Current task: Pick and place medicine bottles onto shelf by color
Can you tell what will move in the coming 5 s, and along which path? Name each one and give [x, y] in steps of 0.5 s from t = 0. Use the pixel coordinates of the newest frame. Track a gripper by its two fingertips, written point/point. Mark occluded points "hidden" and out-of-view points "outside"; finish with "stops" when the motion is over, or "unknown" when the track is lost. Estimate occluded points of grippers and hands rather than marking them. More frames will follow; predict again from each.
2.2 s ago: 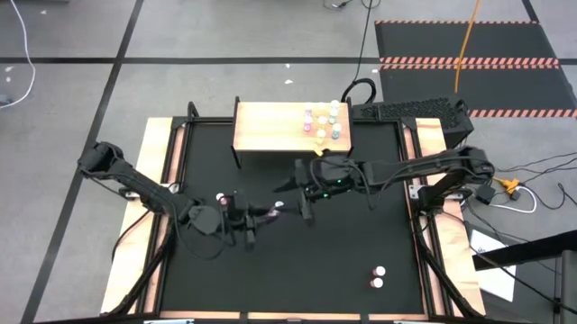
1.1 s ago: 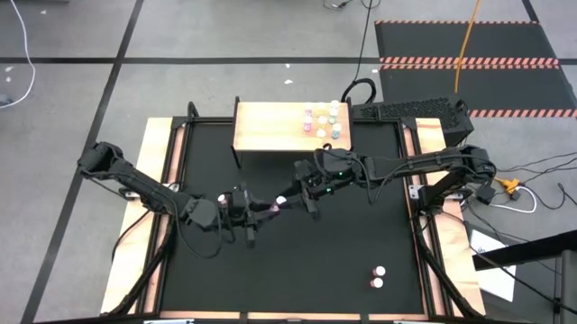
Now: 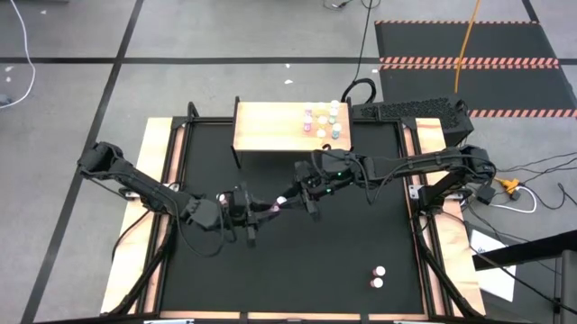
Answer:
purple medicine bottle with white cap: [278, 204] [277, 202] [287, 192] [293, 167] [300, 142] [304, 133] [305, 133] [305, 134] [306, 135] hidden hidden
left gripper: [276, 204]/[279, 213] [273, 204]/[277, 216] [276, 199]/[281, 212] [274, 202]/[279, 214] [271, 204]/[277, 215] [270, 205]/[276, 215] [271, 204]/[276, 214] [271, 201]/[277, 210] [271, 198]/[278, 207] [253, 196]/[261, 209] [235, 194]/[244, 211]
right gripper: [279, 197]/[282, 206] [279, 193]/[283, 202] [288, 184]/[293, 193] [293, 160]/[298, 168] [298, 136]/[303, 144] [301, 126]/[305, 134] [301, 127]/[306, 135] [301, 127]/[306, 136] [301, 127]/[307, 138] [292, 138]/[299, 152] [284, 149]/[292, 165]

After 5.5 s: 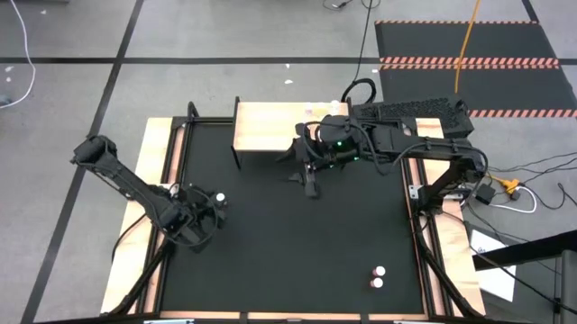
red medicine bottle with white cap: [222, 199] [222, 199] [222, 198] [223, 198] [225, 198] [239, 200] [263, 185] [267, 176] stops
left gripper: [216, 192]/[227, 212] [215, 195]/[226, 208] [216, 195]/[227, 205] [217, 195]/[227, 203] [220, 196]/[230, 204] [235, 197]/[243, 206] [262, 181]/[266, 191] [266, 173]/[269, 183] stops
right gripper: [275, 160]/[284, 179] [271, 150]/[276, 166] [272, 145]/[274, 161] [272, 144]/[274, 158] [271, 144]/[274, 158] [273, 153]/[275, 166] [270, 166]/[272, 185] [269, 167]/[272, 184] [267, 167]/[270, 182] [266, 167]/[268, 180] [265, 167]/[267, 177]

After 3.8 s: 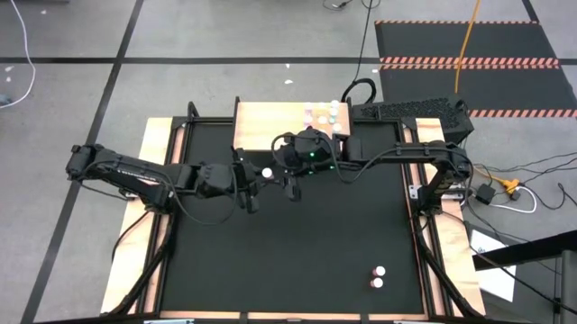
red medicine bottle with white cap: [267, 175] [266, 174] [266, 174] [257, 156] [255, 118] [258, 100] hidden hidden hidden hidden hidden
left gripper: [266, 171]/[269, 182] [266, 171]/[269, 182] [265, 171]/[269, 182] [251, 154]/[256, 166] [236, 142]/[244, 160] [232, 142]/[243, 163] stops
right gripper: [268, 167]/[270, 183] [267, 167]/[269, 180] [266, 167]/[267, 178] [261, 148]/[262, 159] [261, 111]/[260, 121] [262, 93]/[261, 103] [279, 104]/[281, 113] [294, 105]/[298, 113] stops

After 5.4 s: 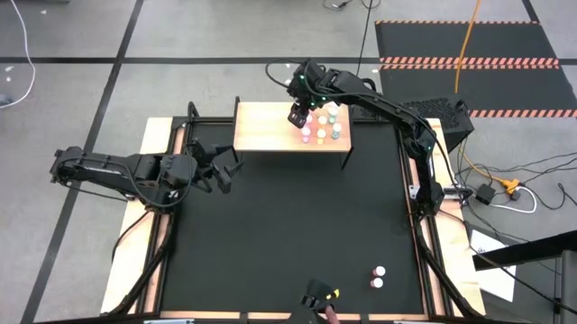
left gripper: [233, 146]/[244, 162] [238, 148]/[249, 166] [261, 161]/[266, 183] [291, 183]/[288, 207] [306, 199]/[305, 225] [309, 215]/[311, 241] [312, 231]/[316, 256] [296, 266]/[297, 291] [295, 271]/[296, 296] [296, 268]/[298, 293] [297, 260]/[299, 284]
right gripper: [295, 105]/[298, 117] [295, 101]/[296, 115] [302, 122]/[300, 135] [315, 179]/[315, 193] [348, 223]/[349, 237] [358, 250]/[363, 265] [367, 276]/[374, 292] [347, 301]/[358, 315] [374, 283]/[381, 303] [375, 269]/[381, 284] [373, 266]/[380, 278]

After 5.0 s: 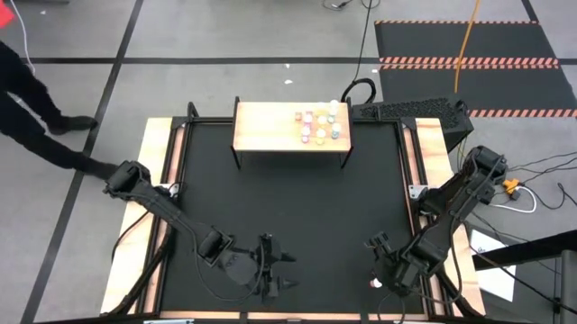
red medicine bottle with white cap: [379, 271] hidden hidden hidden [371, 256] [342, 231] [303, 198] hidden [299, 116] [299, 120] [299, 122]
left gripper: [297, 259]/[299, 283] [297, 257]/[300, 281] [298, 256]/[300, 279] [297, 256]/[300, 279] [295, 253]/[298, 276] [266, 236]/[270, 254] [248, 235]/[252, 253] [252, 193]/[256, 207] [254, 172]/[258, 183] [256, 170]/[260, 181] [257, 168]/[261, 179]
right gripper: [373, 265]/[380, 278] [374, 266]/[380, 278] [374, 266]/[380, 277] [374, 266]/[380, 277] [368, 249]/[373, 261] [337, 224]/[344, 234] [297, 178]/[303, 187] [292, 127]/[296, 136] [293, 111]/[299, 120] [294, 115]/[300, 124] [295, 118]/[300, 126]

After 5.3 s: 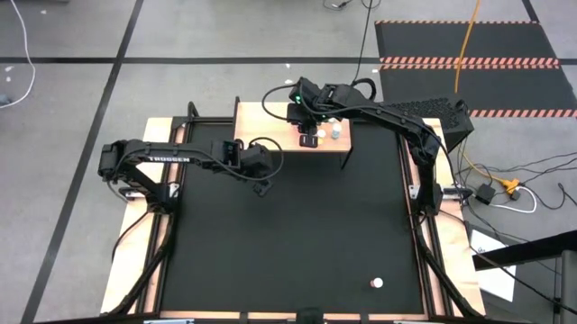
left gripper: [257, 168]/[261, 179] [257, 168]/[261, 179] [257, 168]/[261, 179] [257, 168]/[261, 179] [257, 168]/[262, 179] [258, 167]/[263, 179] [259, 165]/[265, 180] [261, 160]/[266, 181] [265, 162]/[266, 187] [277, 173]/[280, 195] [281, 178]/[286, 199]
right gripper: [295, 118]/[300, 126] [296, 118]/[301, 126] [296, 118]/[301, 126] [295, 117]/[301, 128] [293, 115]/[300, 127] [292, 113]/[301, 124] [287, 127]/[295, 138] [276, 167]/[278, 178] [312, 202]/[317, 219] [345, 251]/[350, 271] [364, 274]/[371, 293]

